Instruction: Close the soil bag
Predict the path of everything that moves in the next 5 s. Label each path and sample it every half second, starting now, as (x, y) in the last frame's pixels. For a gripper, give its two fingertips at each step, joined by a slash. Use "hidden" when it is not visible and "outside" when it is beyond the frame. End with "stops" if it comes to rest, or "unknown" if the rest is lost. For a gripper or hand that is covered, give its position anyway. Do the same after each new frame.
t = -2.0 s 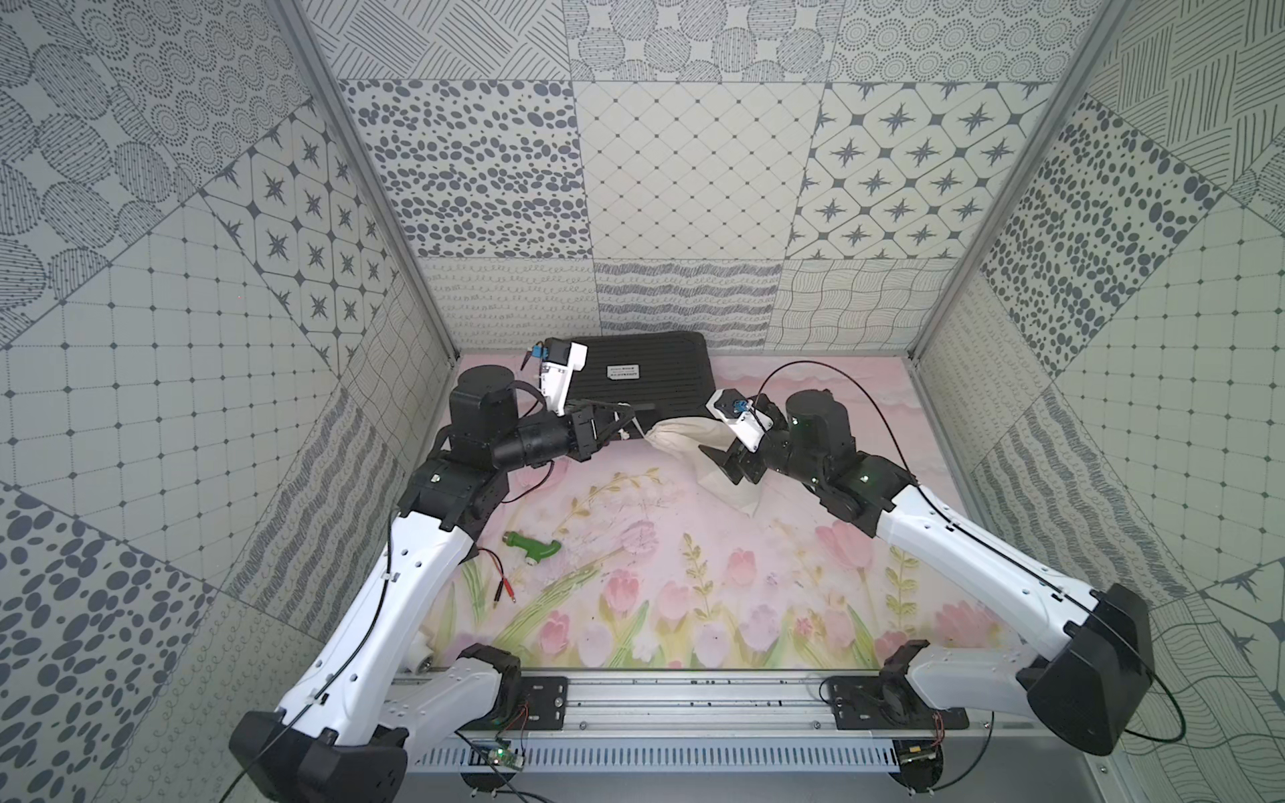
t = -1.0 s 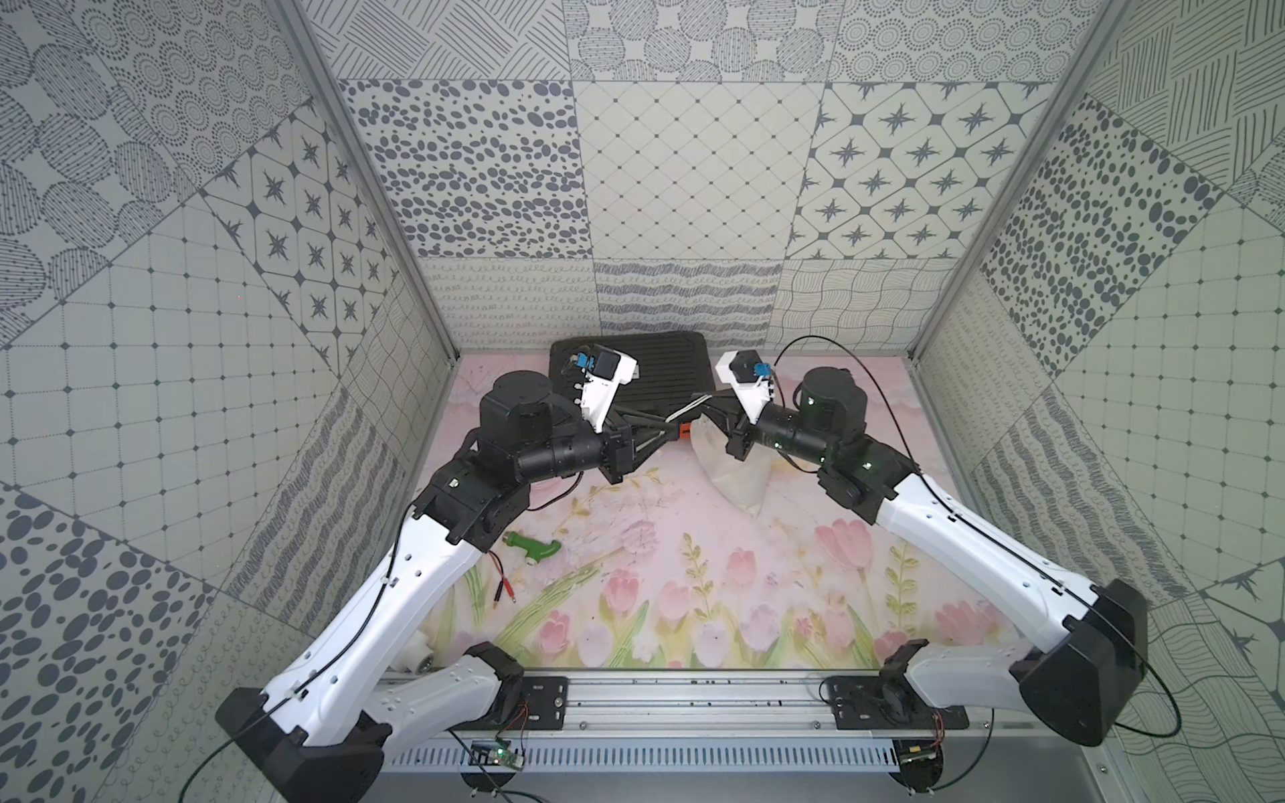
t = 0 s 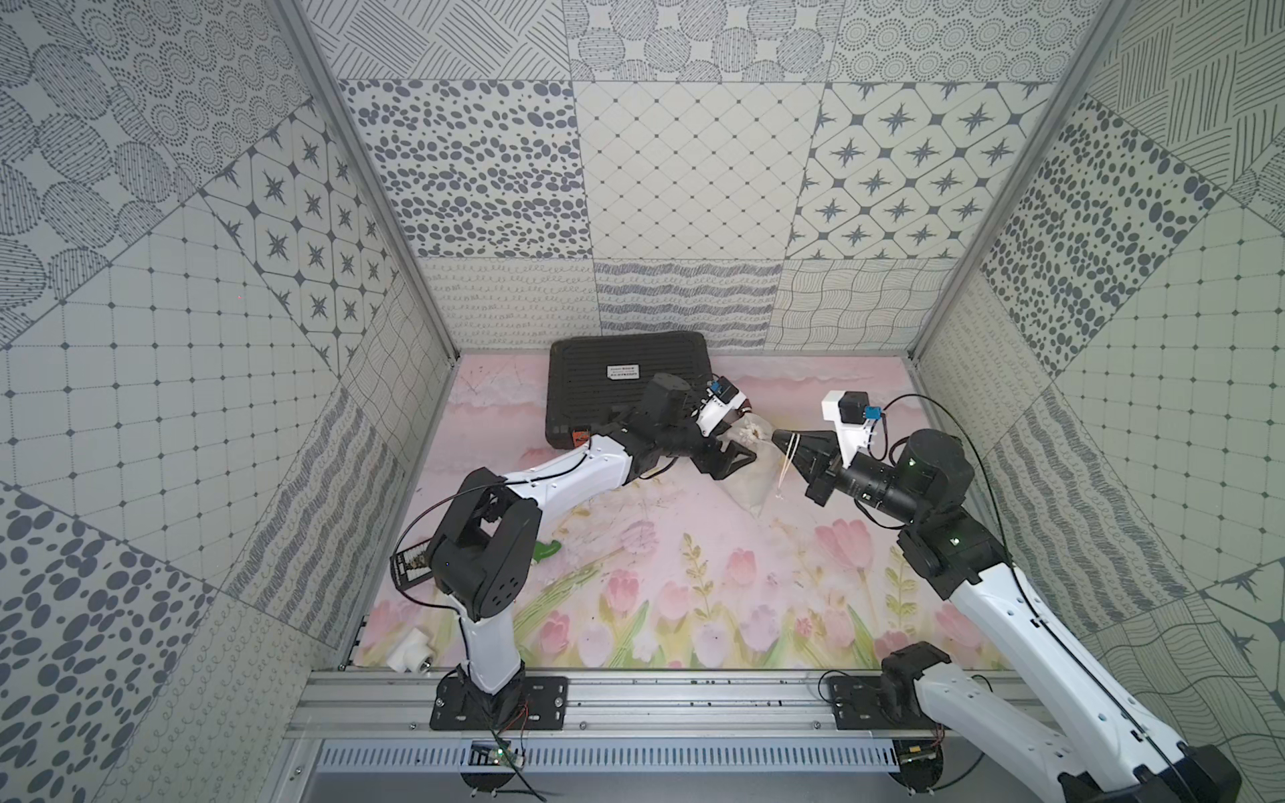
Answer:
cream cloth drawstring bag: (749, 462) (731, 442) (695, 473) (674, 485) (670, 484) (669, 488) (669, 498) (670, 498) (709, 483) (739, 478) (743, 484)
robot's left gripper: (733, 429)/(757, 458) (723, 419)/(724, 419) (665, 453)/(688, 479) (708, 403)/(727, 431) (735, 425)/(740, 436) (731, 442)/(732, 444) (726, 451)/(727, 453) (719, 449)/(725, 456) (691, 461)/(703, 476) (730, 423)/(749, 450) (758, 411)/(771, 430)
robot's right gripper: (773, 437)/(773, 436) (761, 388)/(761, 388) (724, 393)/(725, 393) (733, 404)/(733, 404) (736, 403)/(736, 402) (739, 397)/(739, 396) (741, 410)/(742, 410) (748, 406)/(749, 406) (756, 377)/(756, 377) (749, 383)/(749, 382) (748, 389)/(749, 388)

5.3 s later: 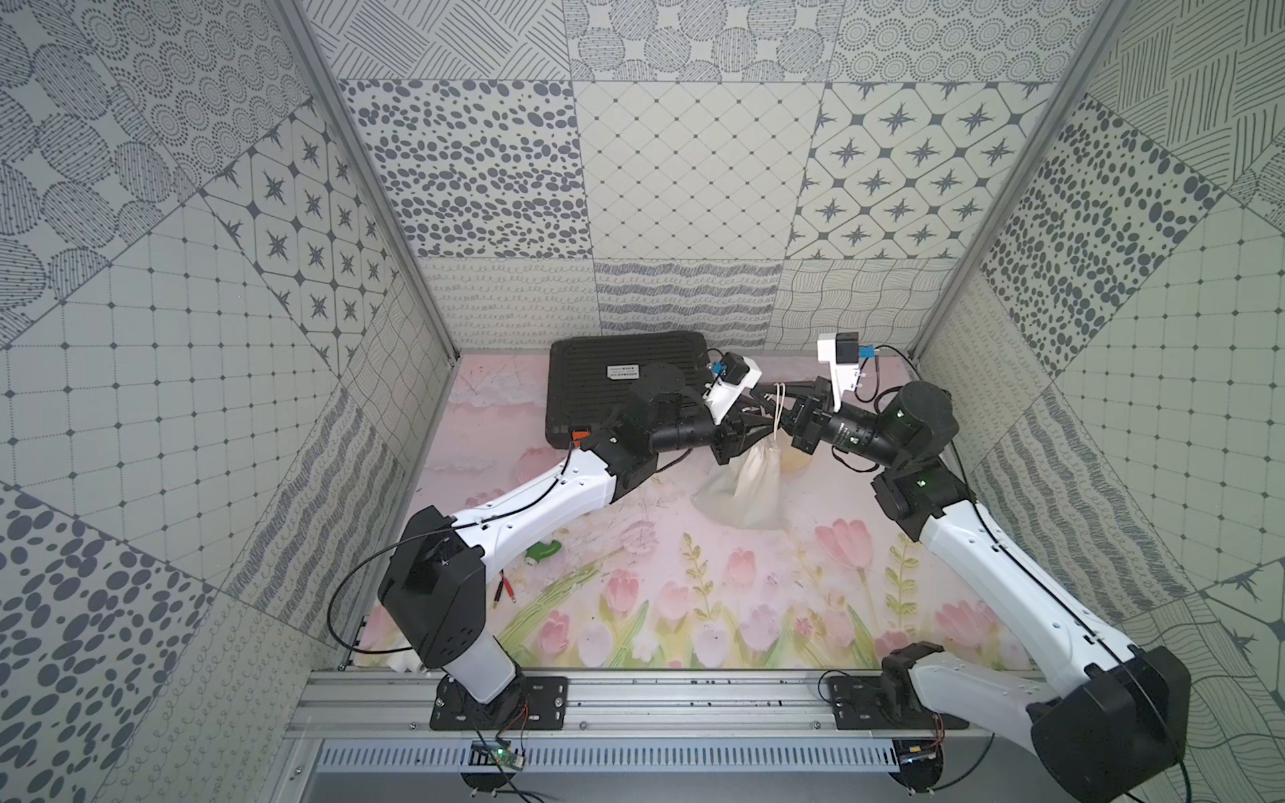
cream cloth drawstring bag: (745, 488) (743, 492) (747, 507) (748, 513) (747, 510) (741, 502) (695, 486) (693, 494) (712, 480) stops
robot's left gripper: (772, 409)/(781, 424) (781, 430)/(781, 431) (777, 458)/(779, 460) (778, 464)/(781, 467) (778, 469)/(781, 473) (751, 443)/(754, 447) (699, 413)/(702, 416) (712, 432)/(725, 444) (724, 414)/(739, 428) (745, 409)/(752, 417) (754, 411)/(755, 413)
robot's right gripper: (750, 390)/(751, 389) (753, 393)/(753, 393) (756, 411)/(757, 411) (770, 414)/(770, 414) (778, 416)/(778, 415) (775, 404)/(776, 404) (731, 379)/(731, 378) stops

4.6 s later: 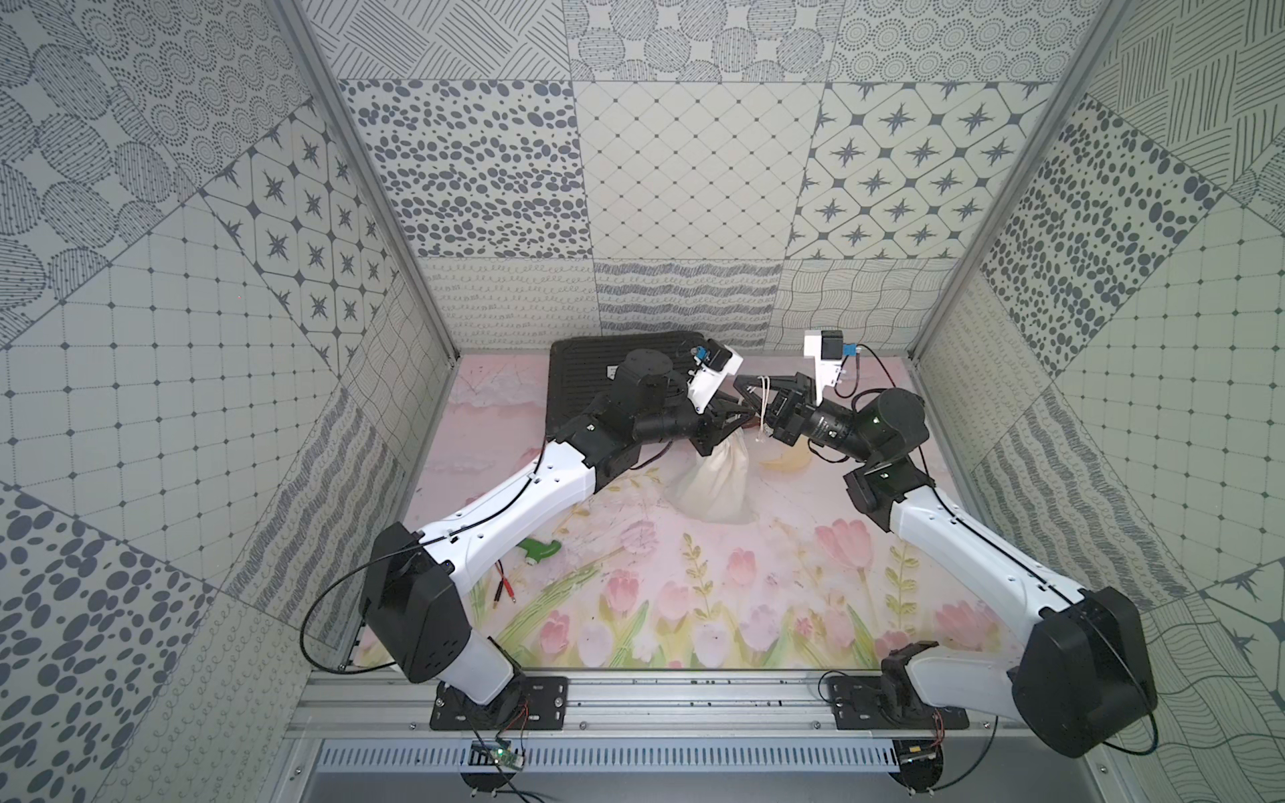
cream cloth drawstring bag: (713, 478) (713, 482) (709, 504) (708, 515) (711, 516) (715, 513) (713, 495) (698, 472) (659, 475) (660, 522) (661, 530)
robot's left gripper: (748, 406)/(754, 413) (753, 419)/(754, 420) (753, 456)/(754, 457) (751, 457)/(753, 459) (758, 462)/(760, 464) (763, 457)/(766, 459) (764, 449)/(767, 452) (729, 390)/(733, 393) (688, 411)/(692, 414) (734, 527)/(737, 530) (708, 532)/(715, 537)
robot's right gripper: (734, 382)/(734, 382) (736, 384)/(736, 383) (737, 407)/(737, 407) (747, 408)/(747, 407) (757, 408)/(758, 408) (774, 405)/(775, 405) (782, 398)/(782, 398) (769, 366)/(770, 366) (724, 376)/(724, 376) (757, 474)/(759, 475) (793, 448)/(822, 453)

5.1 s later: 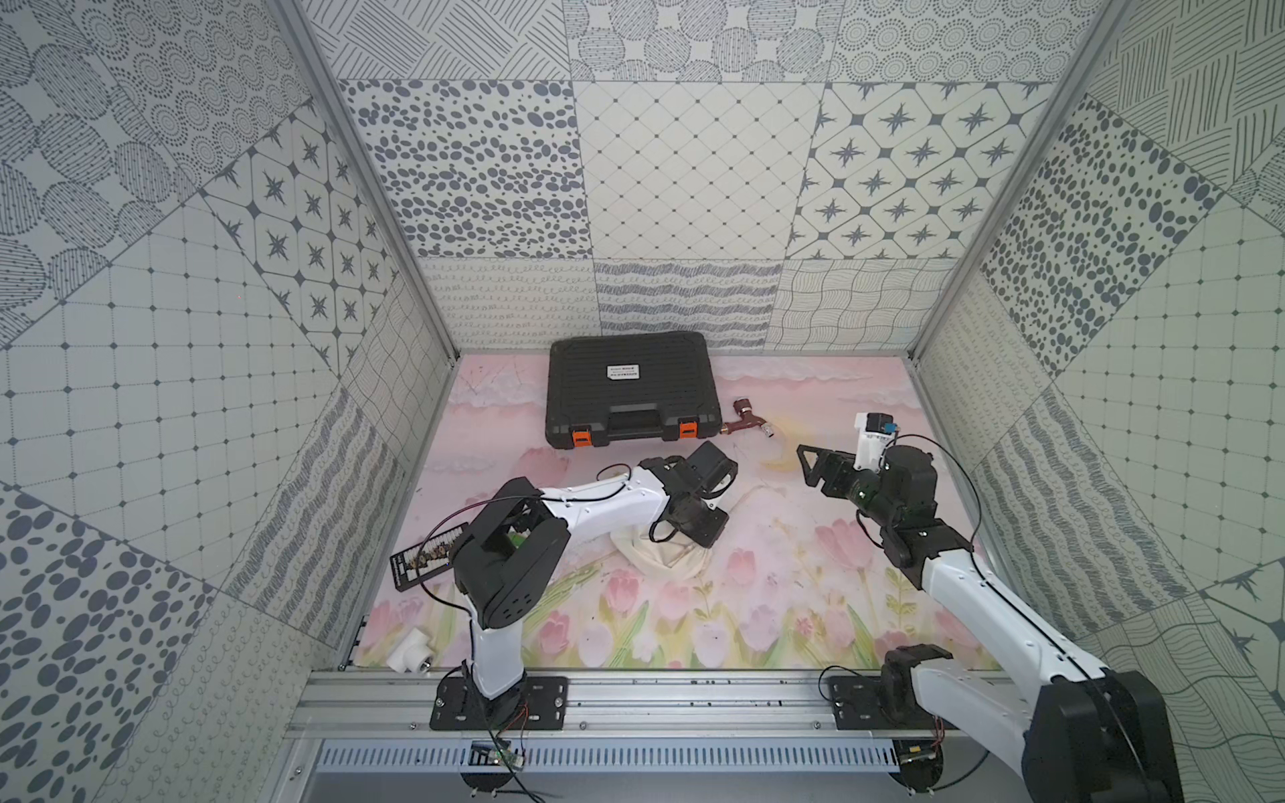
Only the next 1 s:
robot's left gripper: (704, 526)/(719, 536) (622, 457)/(662, 465) (518, 498)/(565, 490)
robot's right gripper: (799, 448)/(834, 455) (834, 440)/(883, 450) (828, 463)/(876, 469)

